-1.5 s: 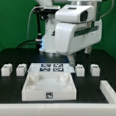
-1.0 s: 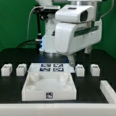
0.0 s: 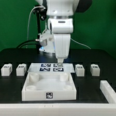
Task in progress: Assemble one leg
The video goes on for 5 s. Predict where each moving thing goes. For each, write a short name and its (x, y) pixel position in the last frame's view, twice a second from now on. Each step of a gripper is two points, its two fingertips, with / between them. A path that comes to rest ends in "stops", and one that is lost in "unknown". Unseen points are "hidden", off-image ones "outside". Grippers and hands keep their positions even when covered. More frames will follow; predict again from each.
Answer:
white square tabletop: (49, 85) (49, 85) (49, 85) (49, 85) (49, 85) (65, 90) (79, 93) stops
gripper: (60, 66)/(58, 60) (52, 79)/(52, 71) (52, 79)/(52, 73) (52, 76)/(52, 76) (52, 76)/(52, 76) (69, 81)/(69, 80) (80, 84)/(80, 83) (80, 84)/(80, 83) (81, 87)/(79, 80) (81, 88)/(78, 80) (82, 83)/(80, 76)

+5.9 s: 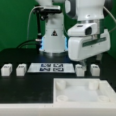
white table leg with tags: (95, 70) (95, 70) (95, 70) (95, 70) (95, 70) (95, 70) (96, 70) (97, 70) (97, 66) (93, 48) (94, 46)
gripper: (87, 69)/(97, 65) (92, 65)/(109, 63) (90, 67)/(107, 65) (91, 66)/(108, 65) (91, 67)/(108, 67) (92, 70)/(108, 70) (92, 70)/(104, 70) (94, 70)/(101, 70) (94, 69)/(101, 69) (89, 49)/(97, 48) (90, 49)/(98, 48)

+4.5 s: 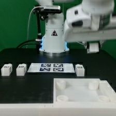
white table leg with tags: (93, 48) (94, 46) (95, 44) (97, 45) (100, 52) (102, 61) (104, 72) (105, 82) (105, 86) (106, 87) (106, 88)
gripper: (89, 49)/(97, 48) (90, 49)/(98, 48) (89, 35)/(98, 33) (90, 41)/(99, 39) (97, 46)/(107, 46) (95, 50)/(105, 49) (97, 67)/(108, 66) (100, 75)/(110, 75) (100, 81)/(111, 80) (98, 82)/(111, 81) (93, 82)/(115, 81)

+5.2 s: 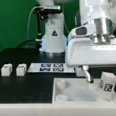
white table leg with tags: (106, 88) (106, 88) (106, 88) (106, 87) (103, 87) (102, 87) (104, 88) (106, 88) (106, 88) (106, 88) (105, 88)
gripper: (93, 82)/(115, 81) (93, 81)/(115, 80) (93, 81)/(115, 77) (89, 84)/(113, 80) (93, 83)/(109, 81) (97, 82)/(107, 84) (101, 82)/(105, 86) (100, 81)/(107, 88) (93, 83)/(115, 86) (96, 85)/outside (101, 84)/(112, 86)

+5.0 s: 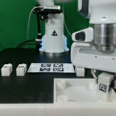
gripper: (101, 84)/(112, 86) (104, 84)/(109, 88) (107, 84)/(111, 89) (97, 81)/outside (92, 84)/outside (96, 85)/(112, 85) (98, 84)/(107, 87) (99, 83)/(102, 88) (95, 85)/(115, 91) (91, 86)/outside (90, 88)/(112, 87)

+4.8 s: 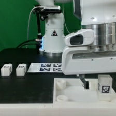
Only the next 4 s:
gripper: (89, 89)/(114, 87) (95, 88)/(107, 88) (97, 86)/(105, 90) (102, 85)/(102, 91) (99, 82)/(112, 92) (93, 83)/outside (94, 87)/outside (100, 87)/(112, 89) (101, 87)/(108, 91)

